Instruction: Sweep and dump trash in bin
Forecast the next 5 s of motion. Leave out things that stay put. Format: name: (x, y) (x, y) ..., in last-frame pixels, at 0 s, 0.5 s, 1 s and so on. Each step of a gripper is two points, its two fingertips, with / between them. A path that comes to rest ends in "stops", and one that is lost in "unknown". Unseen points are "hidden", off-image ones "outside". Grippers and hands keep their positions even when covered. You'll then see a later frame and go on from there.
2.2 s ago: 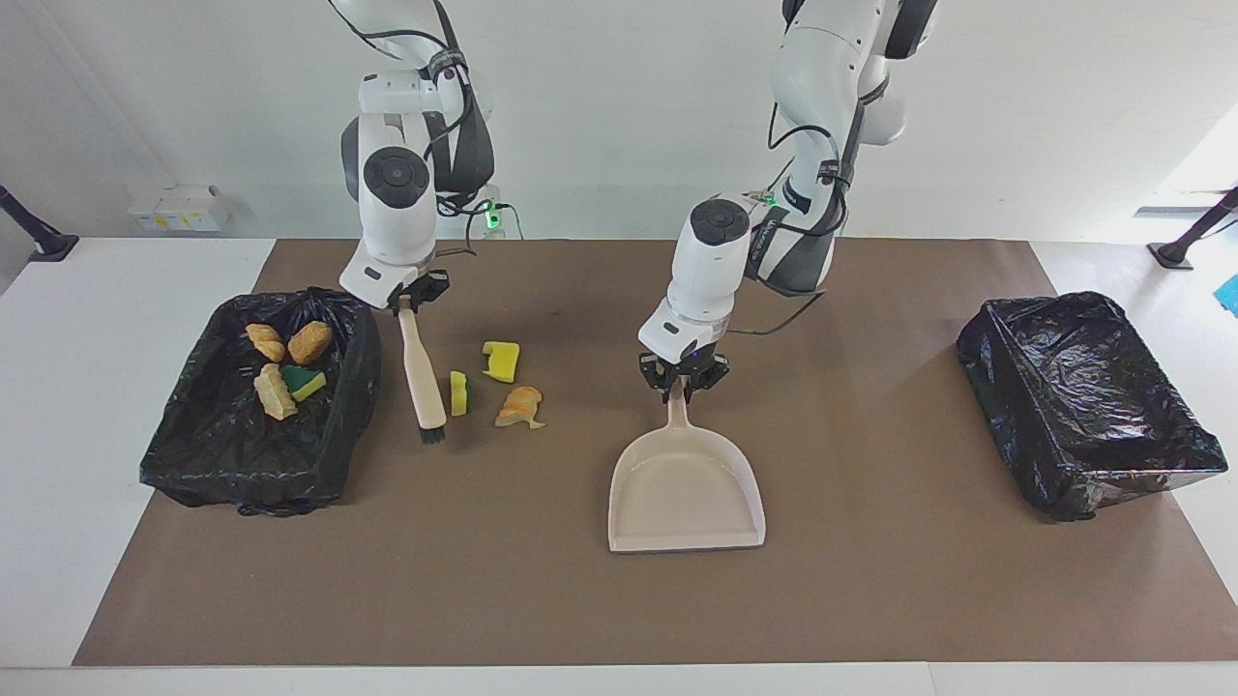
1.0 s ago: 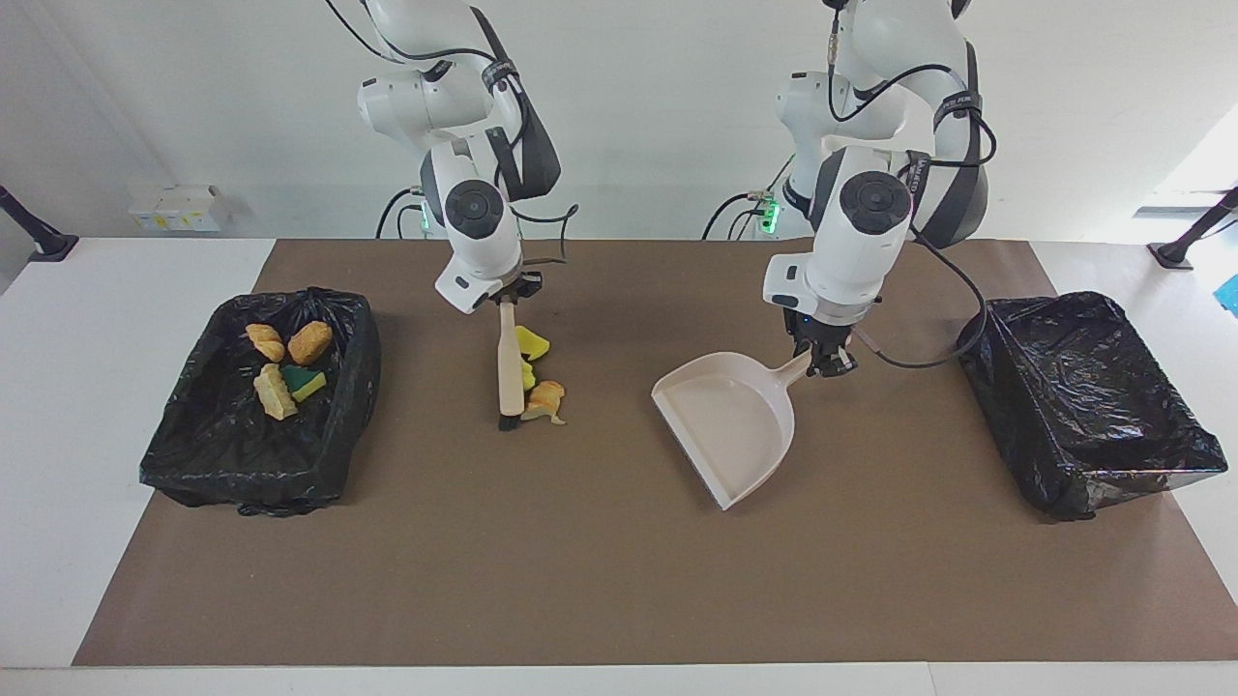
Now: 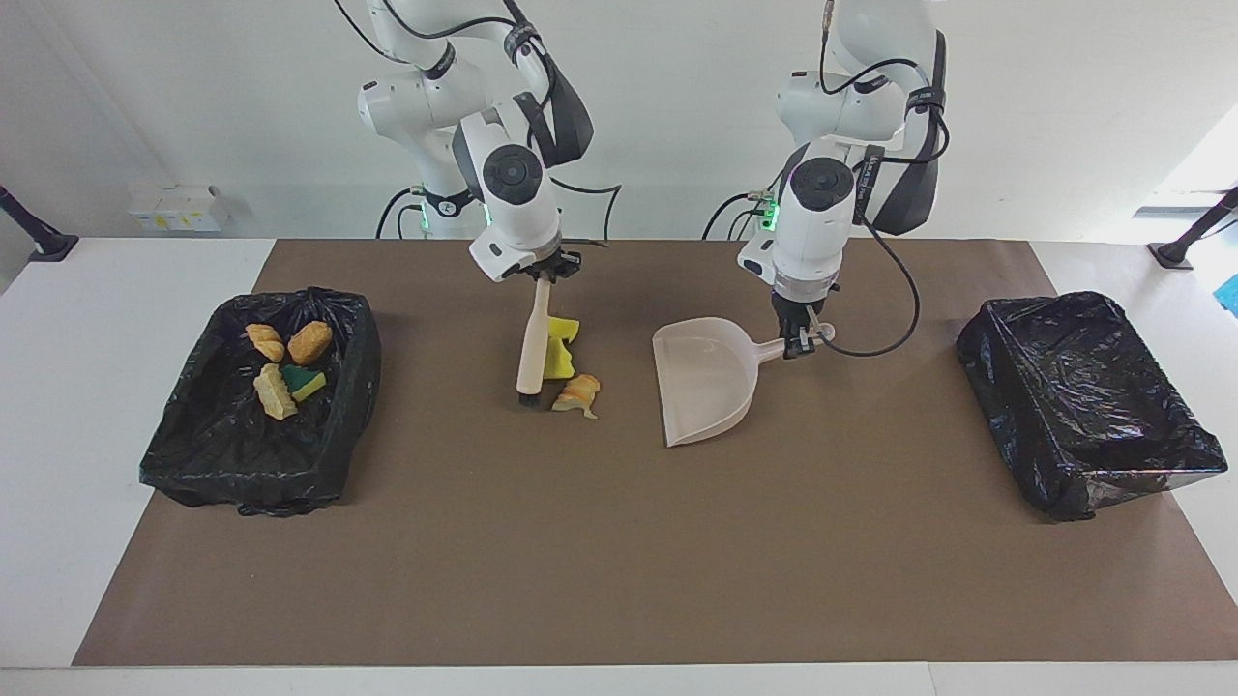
beige hand brush: (534, 336) (506, 324) (558, 333) (611, 333) (635, 323) (610, 307) (582, 300) (593, 309) (609, 315) (597, 309) (578, 313)
beige dustpan: (710, 377) (699, 372) (693, 370) stops
yellow-green sponge piece: (555, 360) (524, 343) (571, 346) (627, 347) (660, 341) (636, 328) (603, 318) (614, 325) (635, 335) (623, 337) (619, 338)
notched yellow sponge piece: (559, 331) (561, 328) (589, 321) (624, 320) (622, 333) (623, 338) (625, 342) (639, 355) (662, 369) stops
golden croissant piece: (576, 396) (576, 396) (590, 399) (620, 403) (643, 405) stops
robot's right gripper: (499, 258)/(513, 261) (507, 268)/(520, 270) (561, 274)/(574, 275) (631, 279)/(643, 279) (655, 266)/(668, 266) (609, 239)/(624, 237) (567, 233)/(581, 232) (595, 249)/(608, 249) (607, 256)/(620, 255) (587, 251)/(600, 249) (568, 249)/(582, 248)

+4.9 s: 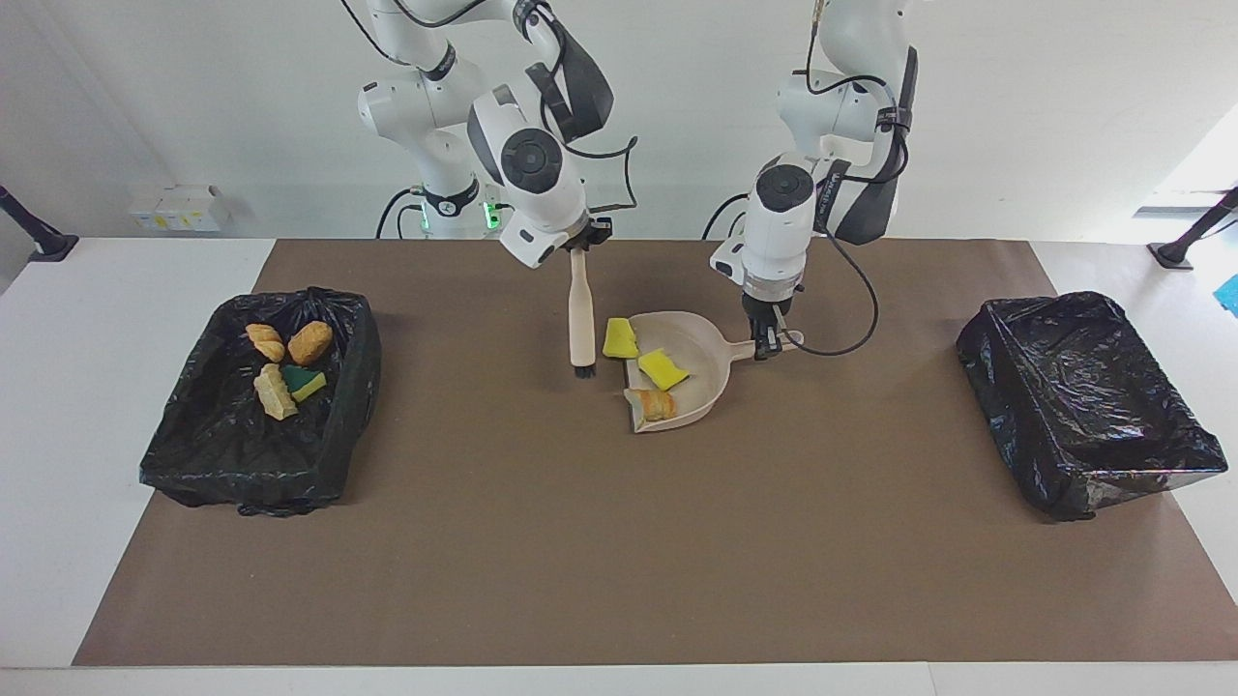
beige hand brush: (580, 309) (569, 326) (605, 335) (635, 330) (617, 316) (583, 309) (560, 312) (607, 315) (616, 317) stops
beige dustpan: (683, 369) (683, 369) (686, 369) (687, 369) (689, 371) (718, 369) (802, 364) (890, 358) (992, 345) (1087, 333) (1111, 344)
yellow-green sponge piece: (619, 338) (619, 338) (625, 338) (682, 348) (699, 351) (728, 349) (812, 343) (895, 337) (994, 323) (1086, 311) (1111, 320)
notched yellow sponge piece: (662, 369) (662, 369) (665, 369) (695, 382) (705, 386) (734, 387) (820, 386) (911, 381) (1015, 365) (1111, 350) (1138, 360)
golden croissant piece: (652, 406) (652, 406) (655, 406) (659, 408) (662, 409) (691, 410) (779, 408) (873, 400) (980, 385) (1079, 371) (1103, 386)
robot's left gripper: (755, 345)/(759, 359) (756, 346)/(760, 359) (760, 349)/(764, 363) (760, 349)/(764, 363) (764, 351)/(768, 364) (808, 351)/(812, 365) (890, 347)/(897, 363) (979, 340)/(989, 356) (1099, 317)/(1114, 332) (1195, 308)/(1208, 322) (1220, 313)/(1233, 328)
robot's right gripper: (574, 247)/(587, 245) (559, 270)/(573, 268) (607, 279)/(619, 277) (632, 271)/(645, 269) (599, 249)/(613, 247) (535, 241)/(550, 240) (533, 249)/(547, 247) (602, 258)/(615, 258) (617, 267)/(630, 267) (607, 267)/(637, 266) (597, 277)/(645, 275)

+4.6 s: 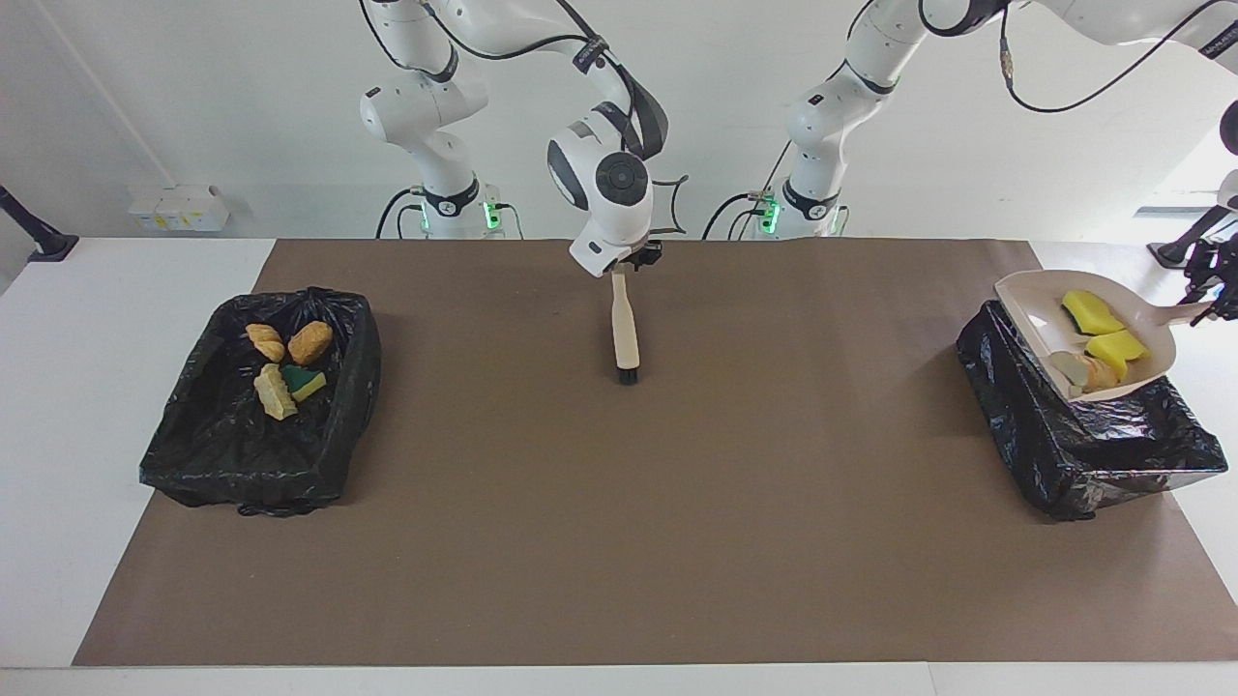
beige dustpan: (1091, 333) (1116, 347) (1140, 361) (1198, 338) (1214, 317) (1171, 325) (1056, 355) (981, 371) (916, 407) (856, 432) (774, 458)
yellow-green sponge piece: (1091, 311) (1116, 322) (1140, 332) (1130, 338) (1099, 336) stops
notched yellow sponge piece: (1116, 350) (1144, 362) (1171, 375) (1181, 376) (1142, 395) stops
golden croissant piece: (1083, 371) (1108, 390) (1132, 409) (1110, 447) stops
robot's left gripper: (1205, 311)/(1217, 325) (1229, 311)/outside outside outside outside outside (1143, 291)/(1159, 306) (1030, 319)/(1046, 333) (948, 337)/(967, 348) (825, 366)/(845, 371) (725, 375)/(744, 375)
robot's right gripper: (604, 267)/(641, 266) (594, 280)/(642, 278) (541, 312)/(595, 313) (415, 332)/(478, 338) (313, 253)/(379, 262) (270, 220)/(340, 227) stops

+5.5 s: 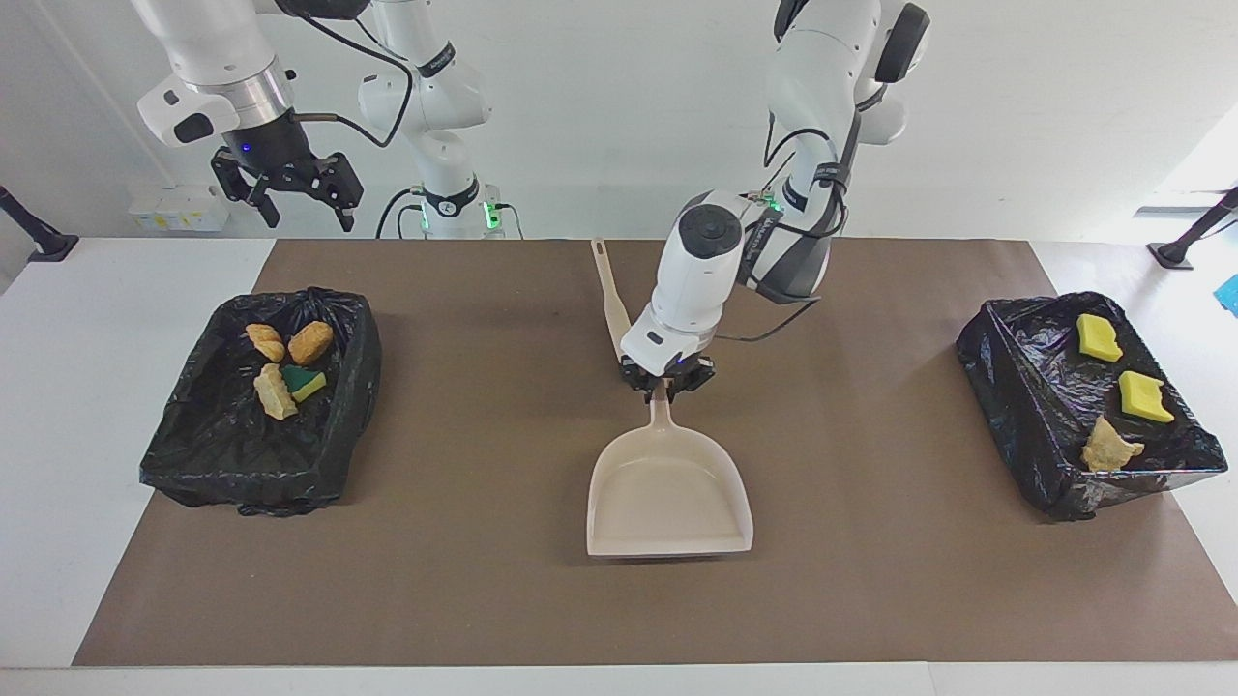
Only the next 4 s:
beige dustpan: (667, 487) (635, 483) stops
robot's left gripper: (651, 400)/(669, 400) (617, 397)/(634, 397) (614, 395)/(642, 393) (674, 392)/(728, 381) (792, 385)/(850, 378) (908, 324)/(972, 326) (931, 289)/(997, 289) (936, 276)/(1002, 277) (937, 275)/(1004, 276)

